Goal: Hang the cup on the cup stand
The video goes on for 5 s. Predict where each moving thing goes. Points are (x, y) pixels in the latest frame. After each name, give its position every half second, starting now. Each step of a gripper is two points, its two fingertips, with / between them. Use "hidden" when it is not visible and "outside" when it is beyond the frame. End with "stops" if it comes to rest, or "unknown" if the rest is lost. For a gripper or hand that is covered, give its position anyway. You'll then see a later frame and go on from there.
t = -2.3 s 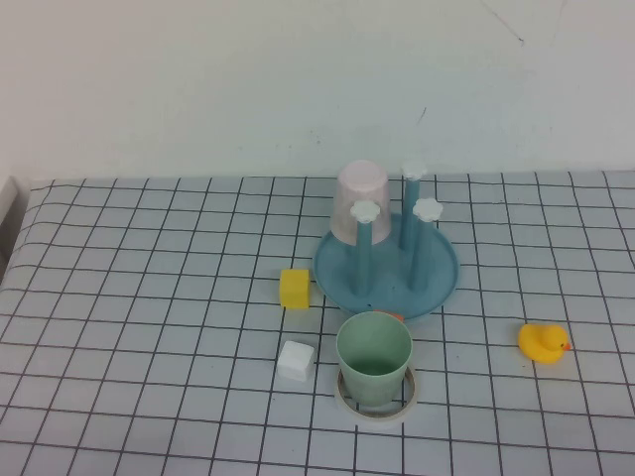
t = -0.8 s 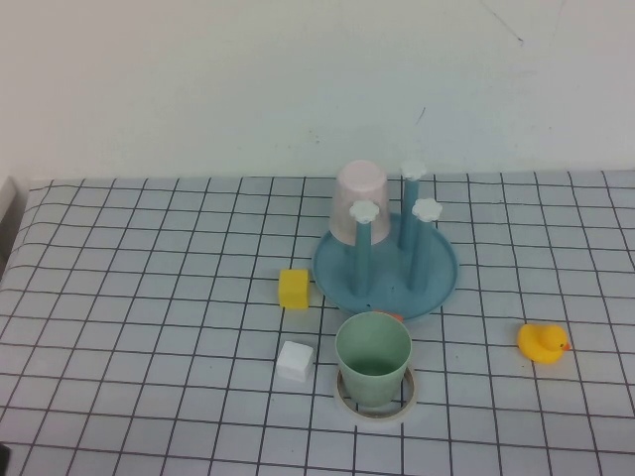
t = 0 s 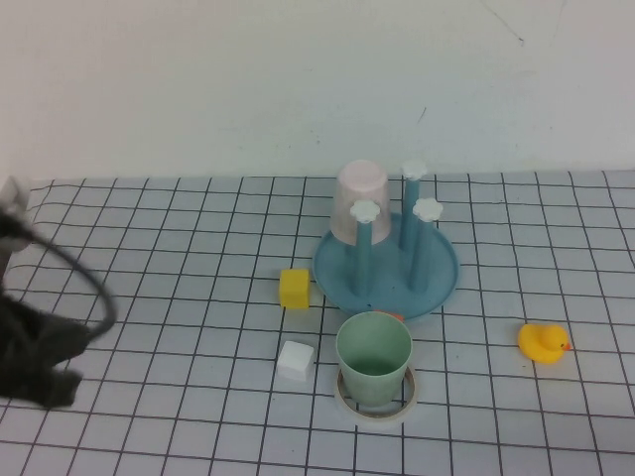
green cup: (374, 359) (374, 359) (374, 359) (374, 359) (370, 358) (358, 310) (285, 324) (236, 232) (297, 213) (333, 201) (329, 197)
robot's left gripper: (81, 337)/(81, 337) (215, 286)/(215, 286) (296, 283)/(319, 305) (328, 314)/(363, 342) (348, 338)/(360, 346) (352, 293)/(353, 294) (267, 288)/(268, 289) (203, 199)/(204, 200) (272, 160)/(274, 161) (296, 163)/(297, 164) (289, 159)/(291, 160)
robot's right gripper: outside outside outside outside outside outside outside outside outside (537, 222)/(529, 278) (402, 151)/(418, 206)

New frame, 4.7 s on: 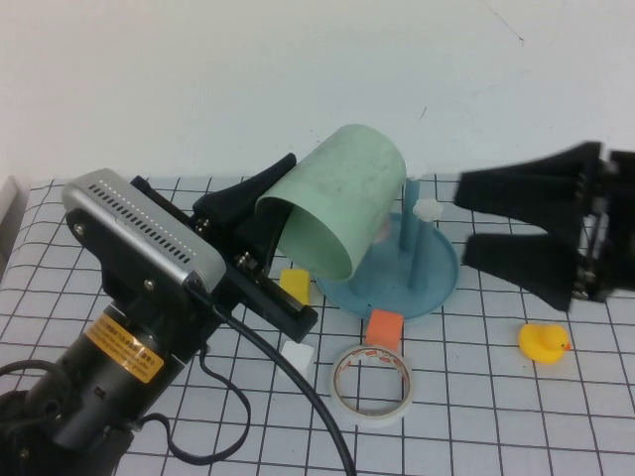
green cup: (333, 201) (327, 195) (324, 192) (326, 187) (352, 168) (411, 140) (439, 127) (423, 148) (417, 195) stops
robot's left gripper: (295, 162)/(296, 164) (286, 158)/(288, 159) (285, 157)/(287, 158) (272, 150)/(293, 162) (239, 169)/(289, 198) (178, 333)/(181, 334) (181, 381)/(181, 381) (181, 405)/(181, 405) (180, 418)/(180, 418) (122, 428)/(122, 428) outside
robot's right gripper: (465, 193)/(471, 249) (378, 140)/(398, 196) (313, 127)/(340, 183) (303, 136)/(328, 184) (338, 76)/(368, 103) (405, 68)/(453, 39) (402, 115)/(445, 86) (388, 129)/(429, 102) (382, 149)/(428, 121) (487, 33)/(497, 30) (627, 142)/(627, 142)

